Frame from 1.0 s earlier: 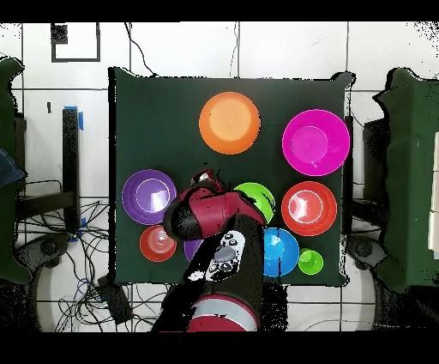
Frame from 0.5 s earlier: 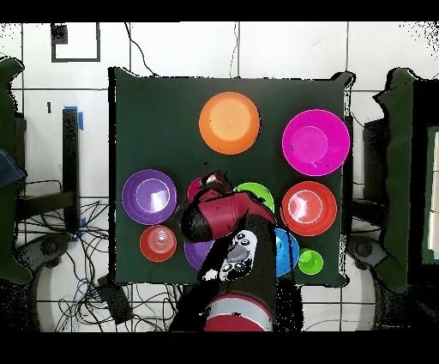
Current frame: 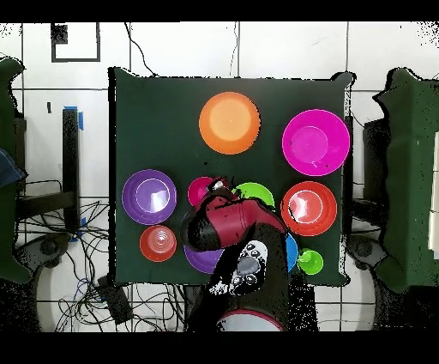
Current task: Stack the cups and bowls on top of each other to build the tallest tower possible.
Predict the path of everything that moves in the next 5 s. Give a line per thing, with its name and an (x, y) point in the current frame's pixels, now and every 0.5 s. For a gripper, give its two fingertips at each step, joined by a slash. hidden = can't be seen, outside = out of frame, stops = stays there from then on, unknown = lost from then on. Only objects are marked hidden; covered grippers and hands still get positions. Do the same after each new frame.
gripper: (231, 178)/(239, 188) (219, 178)/(229, 188) (218, 180)/(227, 190) (225, 183)/(234, 192) (227, 182)/(236, 191) (232, 184)/(241, 192) (237, 183)/(245, 192) (243, 175)/(251, 184) (247, 170)/(247, 170) (242, 170)/(242, 170) (238, 169)/(246, 178)

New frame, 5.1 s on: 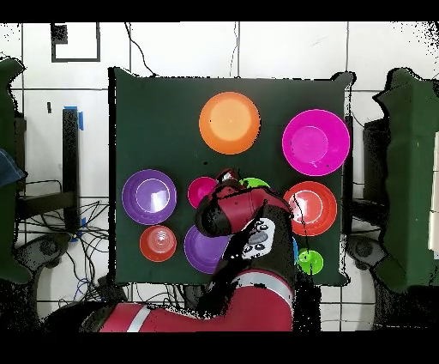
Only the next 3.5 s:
gripper: (237, 170)/(246, 180) (235, 171)/(244, 181) (232, 174)/(238, 181) (234, 178)/(234, 178) (231, 175)/(232, 176) (228, 166)/(236, 176) (240, 154)/(245, 160) (247, 148)/(247, 148)

